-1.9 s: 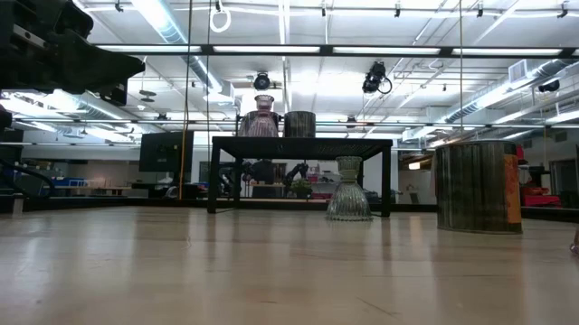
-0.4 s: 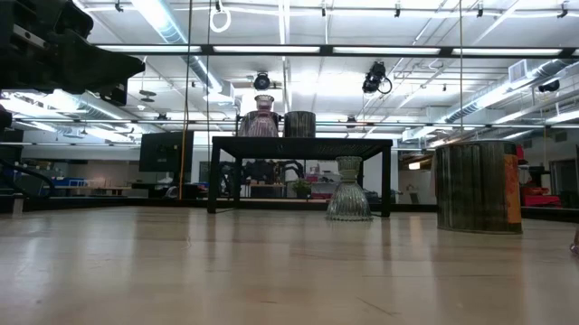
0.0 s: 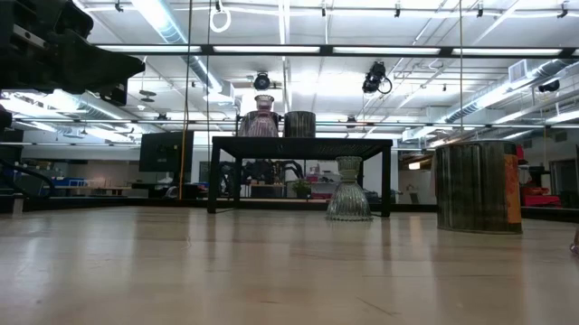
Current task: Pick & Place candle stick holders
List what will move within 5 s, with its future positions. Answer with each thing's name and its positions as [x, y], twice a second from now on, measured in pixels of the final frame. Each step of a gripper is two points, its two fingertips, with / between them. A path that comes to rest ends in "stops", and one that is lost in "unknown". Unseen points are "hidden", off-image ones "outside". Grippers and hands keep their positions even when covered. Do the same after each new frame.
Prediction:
robot's right gripper: outside outside [563, 10]/[557, 11] outside outside outside outside/[555, 72] outside/[530, 71] outside/[535, 65] outside/[549, 73] outside/[536, 76]

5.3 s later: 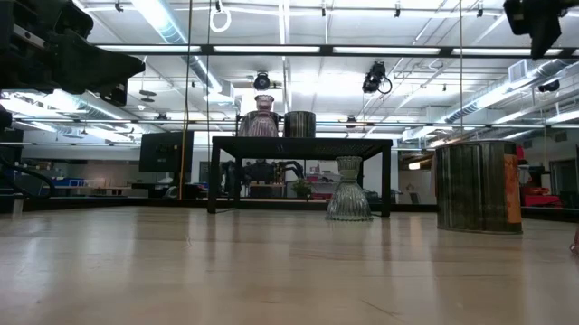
robot's right gripper: outside/[538, 59] outside/[505, 62] outside/[498, 66] [556, 80]/[478, 98] [535, 99]/[472, 116] [528, 88]/[465, 106] [540, 51]/[470, 88] [542, 41]/[477, 84] [553, 112]/[493, 139] [538, 138]/[489, 155] [528, 159]/[484, 171]

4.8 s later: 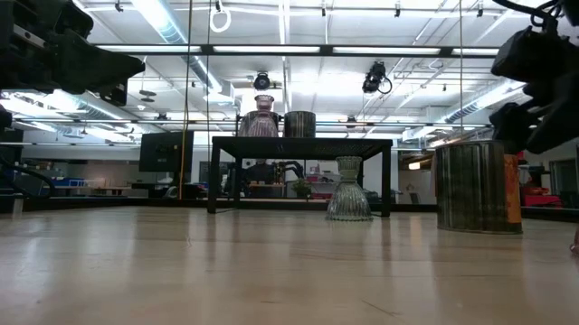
metal can with orange label: [478, 187] [478, 187] [478, 187] [478, 187] [478, 187] [478, 187] [479, 187] [479, 186] [476, 180] [470, 163] [461, 132]
robot's right gripper: [526, 152]/[483, 164] [526, 166]/[483, 178] [522, 167]/[479, 182] [510, 152]/[468, 169] [498, 154]/[460, 169] [494, 158]/[455, 171] [493, 159]/[453, 172] [491, 160]/[455, 171] [491, 160]/[455, 171] [481, 136]/[446, 151] [475, 104]/[438, 125]

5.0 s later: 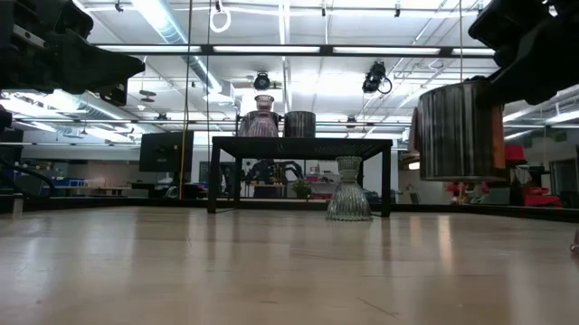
metal can with orange label: [461, 132] [461, 107] [440, 72] [419, 37] [397, 42] [376, 58] [358, 72] [356, 81] [352, 91] [347, 106] [343, 115]
robot's right gripper: [475, 104]/[438, 125] [473, 78]/[438, 102] [437, 1]/[414, 34] outside/[407, 24] [400, 27]/[395, 52] [370, 56]/[376, 76] [342, 52]/[357, 68] [341, 72]/[361, 82] [336, 72]/[357, 81] [333, 92]/[354, 99] [328, 101]/[350, 107]

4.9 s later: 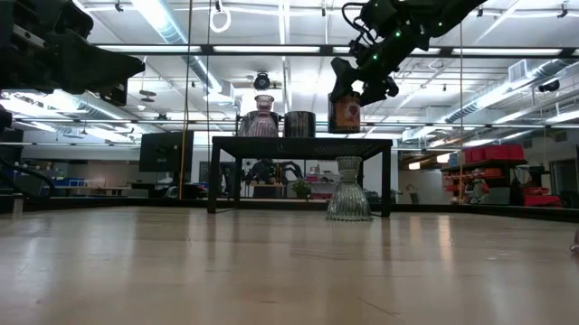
metal can with orange label: [344, 113] [340, 124] [338, 128] stops
robot's right gripper: [329, 99]/[351, 105] [325, 111]/[347, 116] [323, 117]/[346, 122] [325, 117]/[348, 122] [324, 119]/[346, 125] [321, 118]/[343, 125] [321, 119]/[343, 124] [322, 119]/[344, 125] [321, 118]/[344, 125] stops

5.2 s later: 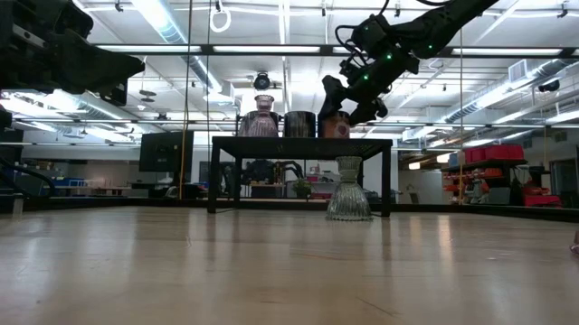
robot's right gripper: [318, 116]/[341, 124] [320, 120]/[342, 127] [320, 118]/[342, 125] [328, 105]/[349, 113] [335, 87]/[356, 96] [331, 85]/[350, 96] [332, 87]/[347, 98] [329, 80]/[341, 95] [336, 71]/[336, 89] [340, 68]/[336, 86] [343, 88]/[334, 107]

